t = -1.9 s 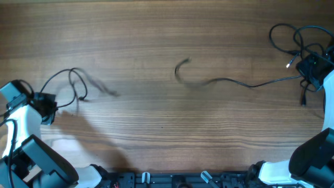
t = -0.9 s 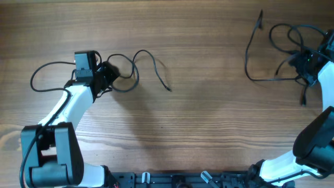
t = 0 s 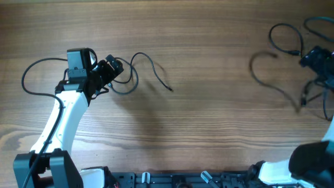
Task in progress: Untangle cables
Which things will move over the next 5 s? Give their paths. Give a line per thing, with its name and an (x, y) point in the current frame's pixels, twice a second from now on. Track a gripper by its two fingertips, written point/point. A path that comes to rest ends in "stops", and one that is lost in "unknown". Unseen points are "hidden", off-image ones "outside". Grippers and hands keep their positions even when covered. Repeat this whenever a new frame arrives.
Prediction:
shorter black USB cable: (135, 74) (135, 74) (135, 74) (136, 77) (141, 85) (149, 97) (169, 99) (227, 74) (238, 76) stops
longer black USB cable: (282, 83) (285, 105) stops
robot's left gripper: (104, 79)/(121, 63) (104, 80)/(121, 65) (67, 95)/(75, 73) (61, 99)/(68, 75) stops
robot's right gripper: (305, 66)/(330, 87) (264, 44)/(281, 57) (169, 60)/(187, 53) (106, 101)/(119, 82) (131, 92)/(136, 84) (134, 105)/(139, 97) (141, 102)/(141, 101) (221, 53)/(221, 53) (228, 55)/(252, 57) stops

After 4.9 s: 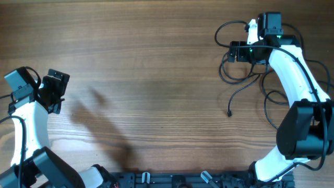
robot's right gripper: (228, 55)/(252, 57) (228, 55)/(252, 57) (228, 55)/(252, 57) (228, 55)/(252, 57) (228, 55)/(252, 57) (228, 55)/(252, 57) (228, 54)/(252, 56) (228, 54)/(252, 56) (230, 50)/(255, 52) (259, 37)/(295, 37) (263, 83)/(301, 80)

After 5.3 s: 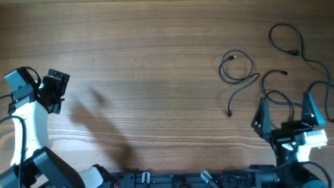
robot's left gripper: (61, 99)/(68, 75) (61, 99)/(68, 75) (61, 99)/(68, 75) (61, 99)/(68, 75) (50, 89)/(59, 65) (57, 90)/(76, 78) (91, 108)/(110, 103) (76, 91)/(105, 98) (89, 101)/(112, 97) stops
robot's right gripper: (263, 97)/(304, 91) (242, 96)/(271, 95) stops

